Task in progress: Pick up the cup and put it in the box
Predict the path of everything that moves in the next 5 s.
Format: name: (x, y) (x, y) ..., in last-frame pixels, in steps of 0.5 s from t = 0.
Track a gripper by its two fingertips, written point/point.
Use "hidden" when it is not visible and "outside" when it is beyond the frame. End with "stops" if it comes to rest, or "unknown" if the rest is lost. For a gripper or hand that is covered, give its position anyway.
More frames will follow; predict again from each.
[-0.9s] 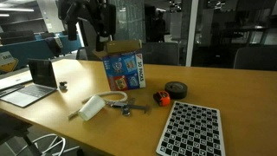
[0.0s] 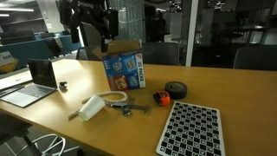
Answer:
white paper cup: (92, 108) (92, 108) (92, 108) (92, 108) (96, 105) (99, 103) (100, 100) (100, 93) (102, 65) (106, 42) (110, 44)
white rope: (100, 102) (100, 102) (100, 102) (100, 102) (103, 98) (105, 96) stops
gripper: (104, 52)/(77, 43) (94, 66)/(70, 59) (79, 81)/(60, 72) (82, 104)/(66, 96) (96, 109)/(81, 102) (102, 113)/(88, 107) (100, 111)/(90, 107) (97, 105)/(87, 102) (101, 88)/(90, 87) (110, 27)/(98, 31) (117, 32)/(107, 33)

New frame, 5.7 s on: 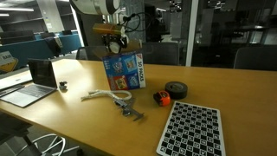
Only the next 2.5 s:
gripper: (120, 53)/(111, 52) (121, 52)/(108, 50) (127, 44)/(111, 46) (125, 12)/(106, 19) (115, 12)/(93, 19) (107, 45)/(78, 47)

